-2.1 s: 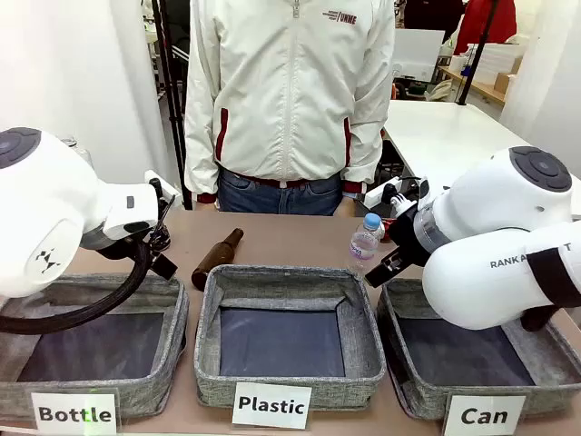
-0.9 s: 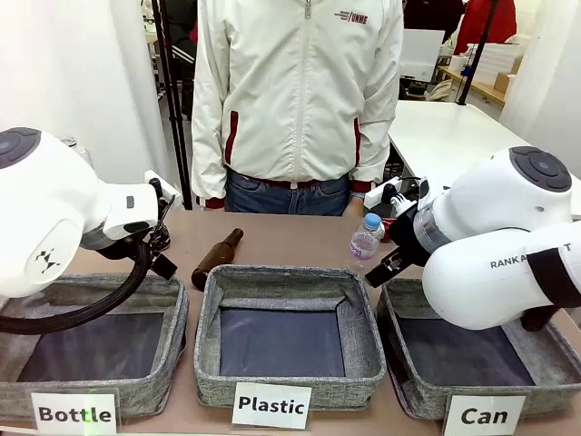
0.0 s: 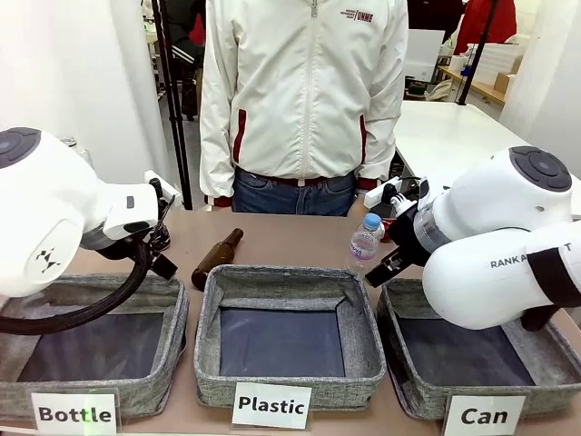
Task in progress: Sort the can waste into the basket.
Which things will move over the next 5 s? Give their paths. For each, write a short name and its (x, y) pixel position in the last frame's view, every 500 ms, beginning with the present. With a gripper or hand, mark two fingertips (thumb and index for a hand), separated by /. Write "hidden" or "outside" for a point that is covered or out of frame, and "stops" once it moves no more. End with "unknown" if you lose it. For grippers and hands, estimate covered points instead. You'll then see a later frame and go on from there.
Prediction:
brown glass bottle: (217, 260) (217, 260) (217, 260) (217, 260) (217, 260) (219, 257) (228, 243) (257, 197) (224, 192) (161, 247) (100, 325)
hand on the left: (231, 224)/(222, 236) (232, 223)/(224, 234) (232, 223)/(224, 234) (235, 219)/(227, 232) (260, 183)/(254, 193) (243, 237)/(219, 254) (243, 233)/(213, 255) (252, 187)/(253, 211) (234, 191)/(233, 208) (195, 234)/(180, 253) (150, 287)/(130, 315)
robot's left gripper: (175, 275)/(143, 254) (176, 259)/(145, 247) (25, 238)/(37, 244) outside outside outside outside outside outside outside outside
robot's right gripper: (398, 256)/(367, 278) (429, 259)/(394, 264) (565, 238)/(569, 205) outside outside outside (554, 235)/(513, 222) (530, 239)/(485, 240) (525, 228)/(481, 234) (462, 192)/(430, 200) (443, 187)/(426, 199)

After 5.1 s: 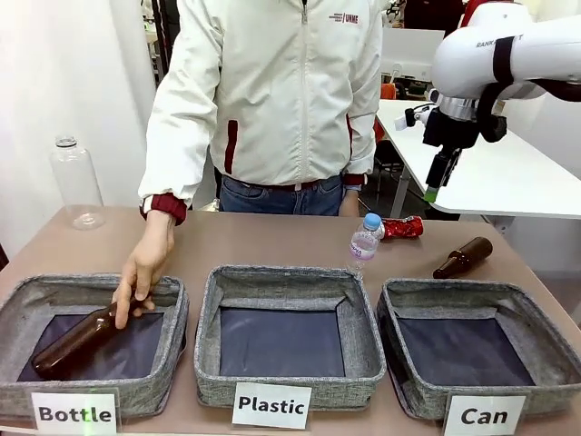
brown glass bottle: (88, 341) (91, 344) (95, 347) stops
crushed red can: (399, 228) (399, 228) (399, 228) (399, 228) (399, 228) (399, 228) (400, 230) (420, 221) (454, 204) (501, 210) (541, 263)
hand on the left: (141, 298)/(120, 327) (164, 268)/(147, 292) (187, 239)/(174, 256) (211, 209)/(202, 221) (197, 222)/(189, 234) (195, 226)/(187, 238) (198, 226)/(190, 238) (205, 226)/(197, 237) (212, 225)/(204, 237) (216, 223)/(208, 235) (217, 220)/(209, 232)
hand on the right: (340, 215)/(347, 228) (331, 216)/(338, 229) (322, 217)/(329, 230) (313, 218)/(320, 231) (313, 215)/(320, 228) (316, 215)/(323, 228) (319, 216)/(326, 229) (322, 210)/(330, 224) (326, 199)/(334, 216) (333, 207)/(359, 229) (344, 227)/(376, 251)
robot's right gripper: (442, 185)/(429, 199) (423, 178)/(436, 199) (419, 182)/(434, 202) (409, 201)/(421, 220) (392, 216)/(401, 235) (393, 220)/(401, 239) (396, 229)/(402, 242) (399, 233)/(402, 241) (415, 215)/(417, 220) (500, 205)/(504, 210) (528, 269)/(536, 281)

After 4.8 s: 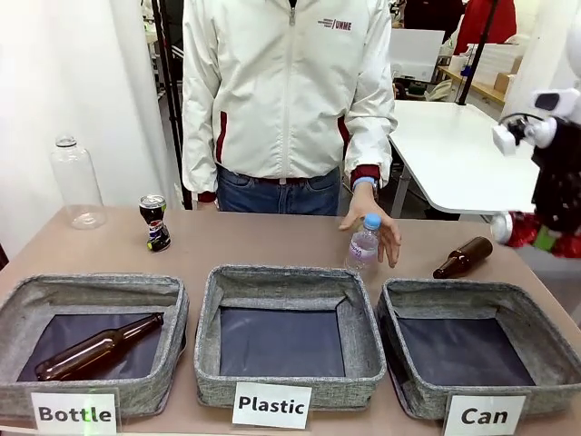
crushed red can: (543, 233) (537, 306) (522, 329) (485, 368) stops
small plastic bottle with blue cap: (363, 246) (350, 234) (319, 218) (309, 260) (301, 334) (281, 350) (279, 345) stops
hand on the left: (217, 221)/(209, 233) (217, 220)/(209, 232) (217, 218)/(209, 230) (216, 214)/(208, 227) (217, 211)/(209, 224) (216, 213)/(208, 227) (212, 221)/(204, 233) (202, 226)/(194, 238) stops
hand on the right: (341, 228)/(393, 254) (347, 225)/(350, 247) (334, 213)/(306, 229) (331, 236)/(296, 253) (336, 269)/(290, 281) (356, 244)/(304, 253) (337, 196)/(322, 191) (327, 216)/(334, 227) (321, 215)/(328, 227) (325, 214)/(333, 225) (329, 212)/(337, 222)
robot's right gripper: (532, 236)/(538, 245) (527, 305)/(540, 319) (528, 286)/(561, 321) (524, 279)/(557, 317) (512, 275)/(538, 315) (490, 238)/(499, 237) (491, 201)/(498, 165) (488, 211)/(493, 180) stops

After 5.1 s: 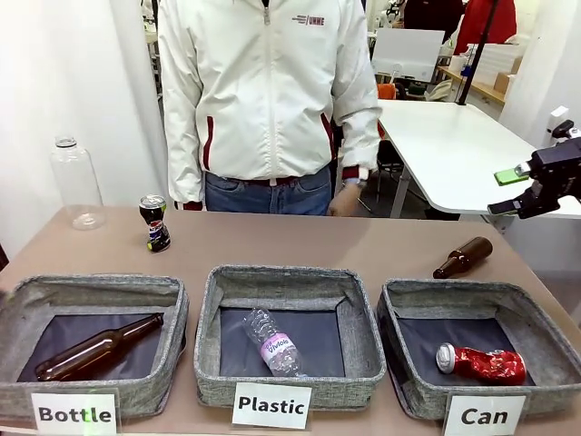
brown glass bottle: (464, 257) (464, 257) (455, 256) (391, 218) (318, 174) (300, 167) (281, 175) (225, 214) (150, 272) (75, 330) (84, 340)
hand on the left: (201, 227)/(192, 239) (218, 226)/(210, 237) (224, 220)/(216, 232) (234, 215)/(226, 226) (256, 197)/(254, 208) (286, 165)/(285, 190) (292, 162)/(280, 195) (246, 200)/(228, 225) (180, 251)/(151, 270) (114, 302)/(74, 314) (157, 285)/(123, 303)
hand on the right: (330, 212)/(338, 222) (408, 243)/(443, 253) (432, 266)/(461, 272) (384, 223)/(391, 231) (317, 163)/(303, 180) (303, 153)/(287, 175) (316, 181)/(312, 194) (331, 202)/(337, 209) (341, 208)/(347, 216) (350, 213)/(357, 223) (347, 214)/(353, 225)
robot's left gripper: outside/(8, 302) (60, 266)/(86, 274) (68, 236)/(83, 246) (81, 194)/(68, 194) (99, 225)/(79, 205) (100, 228)/(81, 209) (129, 235)/(113, 215) (113, 233)/(100, 213) outside outside outside

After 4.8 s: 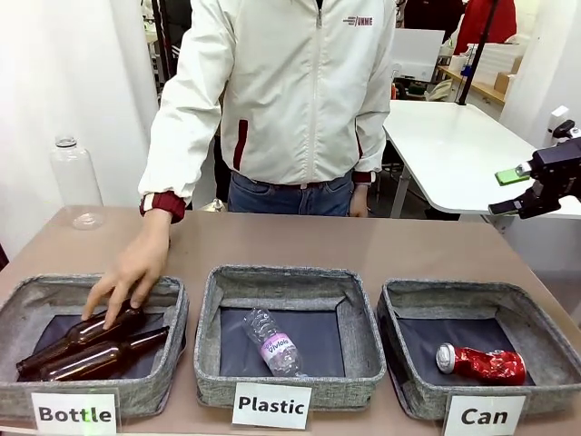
large clear plastic bottle: (77, 183) (77, 183) (77, 183) (77, 183) (77, 183) (77, 183) (77, 183) (77, 181) (99, 140) (195, 155) (266, 230)
hand on the left: (135, 305)/(107, 327) (189, 254)/(148, 268) (267, 195)/(265, 210) (224, 211)/(214, 220) (203, 219)/(195, 231) (186, 215)/(176, 224) (121, 194)/(106, 191) (92, 199)/(78, 189) (87, 152)/(86, 158) (180, 153)/(192, 178) (266, 201)/(263, 232)
hand on the right: (350, 213)/(356, 224) (342, 215)/(350, 227) (329, 217)/(336, 230) (322, 215)/(330, 228) (319, 216)/(326, 229) (322, 218)/(329, 230) (328, 220)/(335, 233) (335, 220)/(342, 233) (338, 221)/(345, 234) (340, 221)/(348, 234) (349, 220)/(356, 233)
robot's left gripper: outside outside (77, 226)/(58, 209) (130, 239)/(108, 219) (150, 242)/(130, 223) (162, 236)/(141, 219) (167, 230)/(143, 216) (154, 238)/(132, 223) (66, 242)/(59, 224) outside outside

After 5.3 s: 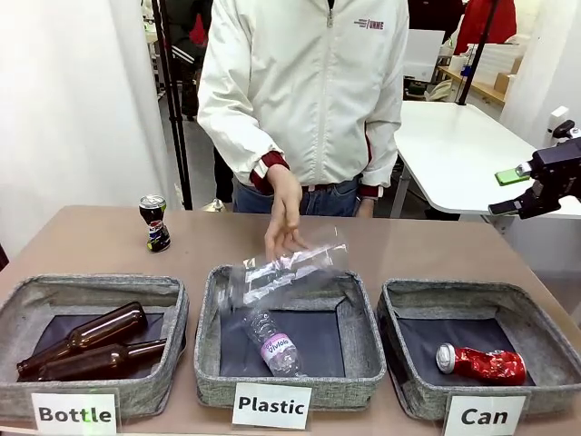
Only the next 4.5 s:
small plastic bottle with blue cap: (275, 345) (233, 337) stops
large clear plastic bottle: (283, 276) (287, 351) stops
hand on the left: (292, 226)/(271, 260) (298, 207)/(291, 244) (276, 205)/(272, 227) (242, 212)/(233, 223) (227, 218)/(218, 229) (212, 223)/(204, 235) (212, 228)/(204, 240) (222, 228)/(213, 240) (235, 225)/(227, 237) (242, 223)/(234, 235)
hand on the right: (356, 219)/(363, 232) (369, 223)/(375, 235) (363, 223)/(370, 235) (348, 222)/(355, 234) (341, 222)/(349, 234) (335, 222)/(342, 234) (334, 217)/(341, 230) (338, 216)/(346, 229) (346, 218)/(353, 231) (353, 221)/(361, 233)
robot's left gripper: outside outside (75, 232)/(82, 217) (118, 240)/(109, 225) (149, 249)/(133, 232) (159, 243)/(140, 227) (165, 238)/(143, 224) (168, 229)/(145, 217) (174, 224)/(151, 212) (174, 221)/(157, 212)

